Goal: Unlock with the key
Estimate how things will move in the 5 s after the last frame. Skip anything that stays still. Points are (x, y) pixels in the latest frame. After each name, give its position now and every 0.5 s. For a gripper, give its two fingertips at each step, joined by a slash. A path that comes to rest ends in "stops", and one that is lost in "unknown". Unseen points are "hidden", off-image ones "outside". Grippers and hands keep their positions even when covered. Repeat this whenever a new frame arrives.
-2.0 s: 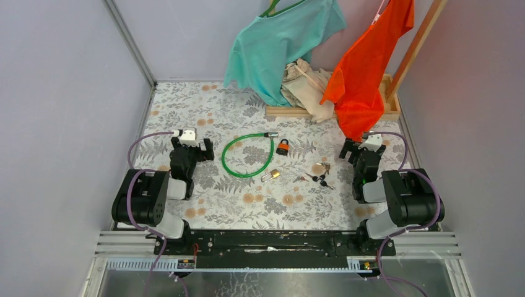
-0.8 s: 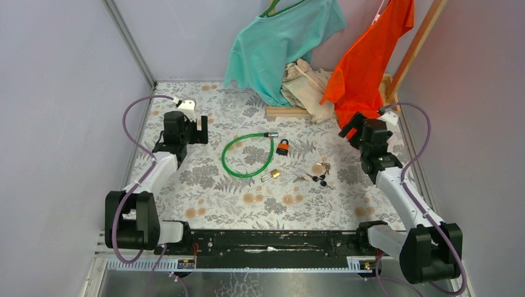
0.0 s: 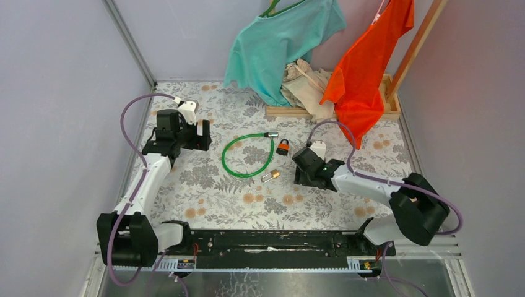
robot's left gripper: (189, 135)/(211, 139) (193, 134)/(213, 139) (197, 135)/(217, 140) (198, 136)/(218, 141) (199, 136)/(218, 142) (199, 136)/(219, 143) (200, 138)/(219, 144) (210, 142)/(226, 149) (215, 143)/(231, 151) (214, 142)/(230, 150) (211, 141)/(228, 149)
robot's right gripper: (298, 179)/(311, 180) (293, 177)/(306, 178) (293, 178)/(304, 178) (293, 179)/(300, 178) (291, 174)/(297, 173) (293, 178)/(299, 177) (295, 177)/(295, 177) (290, 183)/(290, 183) (295, 178)/(300, 178) (293, 174)/(314, 174) (325, 155)/(342, 161)

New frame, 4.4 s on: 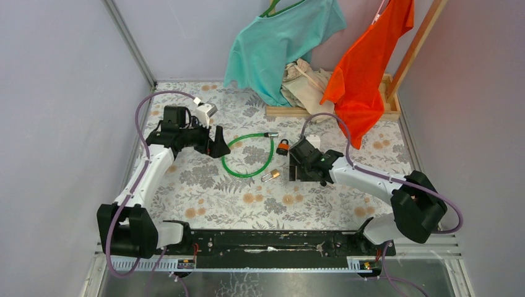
silver keys: hidden hidden hidden (324, 167) hidden hidden hidden (240, 165) (238, 164) (240, 165) (232, 160)
robot's left gripper: (215, 142)/(231, 150) (212, 141)/(228, 149) (211, 140)/(228, 148) (210, 140)/(227, 148) (211, 140)/(227, 148) (221, 142)/(234, 151) (239, 152)/(240, 166) (243, 164)/(238, 180) (241, 173)/(239, 178) (238, 174)/(238, 174) (229, 166)/(229, 166)
robot's right gripper: (293, 176)/(311, 176) (324, 155)/(341, 160) (324, 165)/(336, 169) (327, 166)/(328, 167) (322, 166)/(322, 166) (288, 153)/(288, 153) (252, 158)/(252, 158) (242, 160)/(242, 160) (242, 159)/(242, 159) (243, 159)/(244, 159) (245, 160)/(252, 157)

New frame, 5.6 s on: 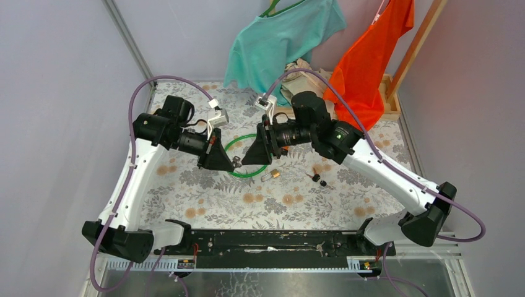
silver keys: (237, 162) (236, 170) (239, 175) (239, 178) (237, 179) (233, 176) (224, 160) (229, 165) (227, 155) stops
robot's left gripper: (235, 169)/(235, 169) (236, 171)/(236, 171) (235, 169)/(235, 175) (234, 172)/(233, 184) (236, 173)/(235, 180) (234, 174)/(234, 174) (217, 157)/(217, 157) (223, 155)/(223, 155) (225, 148)/(225, 148) (223, 146)/(223, 146) (222, 143)/(222, 143)
robot's right gripper: (242, 162)/(246, 155) (233, 165)/(234, 162) (237, 166)/(237, 166) (238, 167)/(238, 167) (235, 169)/(235, 169) (232, 174)/(234, 166) (239, 140)/(246, 137) (231, 139)/(238, 139) (226, 146)/(230, 146) (222, 148)/(224, 149) (223, 149)/(223, 149)

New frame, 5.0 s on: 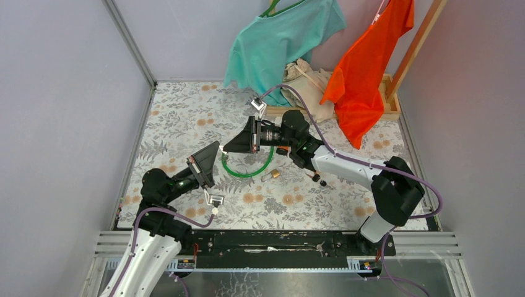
green cable lock: (249, 154) (249, 154) (249, 154) (249, 154) (249, 154) (249, 154) (238, 164) (227, 170) (224, 170) (228, 170) (231, 172)
silver keys: (224, 153) (233, 149) (256, 157) hidden hidden hidden (296, 156) (286, 152) (271, 151) (270, 160) (269, 165)
robot's left gripper: (222, 143)/(222, 143) (216, 135)/(214, 146) (229, 128)/(238, 150) (242, 136)/(253, 147) (250, 127)/(260, 137) (256, 131)/(260, 138) (251, 142)/(251, 142) (235, 141)/(235, 141) (235, 147)/(235, 147) (240, 149)/(240, 149) (243, 151)/(243, 151)
robot's right gripper: (223, 149)/(223, 149) (233, 149)/(233, 149) (257, 154)/(257, 154) (279, 152)/(279, 152) (288, 150)/(288, 150) (288, 150)/(288, 150) (289, 147)/(289, 147) (282, 148)/(282, 148) (267, 155)/(267, 155) (272, 159)/(272, 159) (271, 164)/(271, 164)

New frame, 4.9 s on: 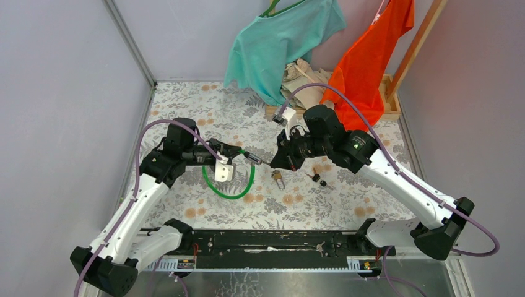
green cable lock: (231, 172) (231, 172) (231, 172) (231, 171) (229, 170) (228, 162) (230, 153) (231, 148) (236, 150) (241, 152) (249, 154)
silver keys: (269, 165) (268, 166) (269, 165) (269, 164) (267, 163) (262, 155) (263, 152) (263, 149) (265, 139) (268, 128) (271, 125)
robot's left gripper: (243, 152)/(243, 152) (244, 152)/(244, 152) (244, 152)/(244, 152) (244, 152)/(244, 152) (243, 151)/(243, 151) (241, 144)/(241, 144) (242, 139)/(242, 139) (241, 136)/(241, 136) (245, 125)/(245, 125) (247, 124)/(247, 124) (247, 122)/(252, 136)
robot's right gripper: (271, 164)/(271, 164) (271, 165)/(271, 165) (271, 164)/(271, 164) (272, 163)/(272, 163) (268, 163)/(268, 163) (261, 155)/(261, 155) (263, 151)/(263, 151) (262, 149)/(262, 149) (267, 142)/(273, 140) (259, 151)/(267, 139) (263, 143)/(264, 142)

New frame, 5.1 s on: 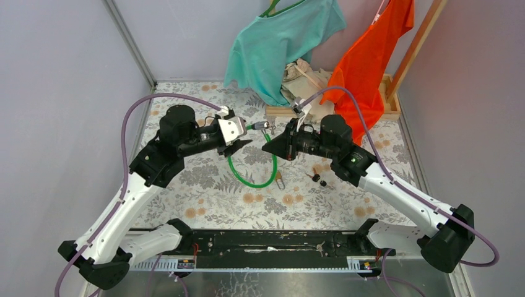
green cable lock: (252, 155) (251, 175) (253, 180) (254, 176) (261, 176) (269, 180) (267, 180) stops
silver keys: (272, 128) (260, 142) (253, 146) (244, 138) (240, 135) hidden hidden hidden (254, 144) stops
robot's left gripper: (248, 123)/(254, 140) (256, 137)/(257, 152) (249, 149)/(248, 154) (238, 139)/(238, 143) (238, 138)/(240, 141) (246, 145)/(248, 148) (244, 147)/(246, 149) (236, 135)/(250, 149) (223, 116)/(240, 129) (214, 117)/(233, 130) (223, 126)/(241, 139)
robot's right gripper: (264, 146)/(264, 145) (259, 166)/(259, 164) (259, 170)/(260, 168) (269, 167)/(270, 166) (295, 169)/(297, 169) (316, 186)/(321, 188) (318, 185)/(334, 189) (319, 167)/(329, 170) (316, 173)/(322, 174) (317, 173)/(321, 174) (321, 164)/(321, 164)

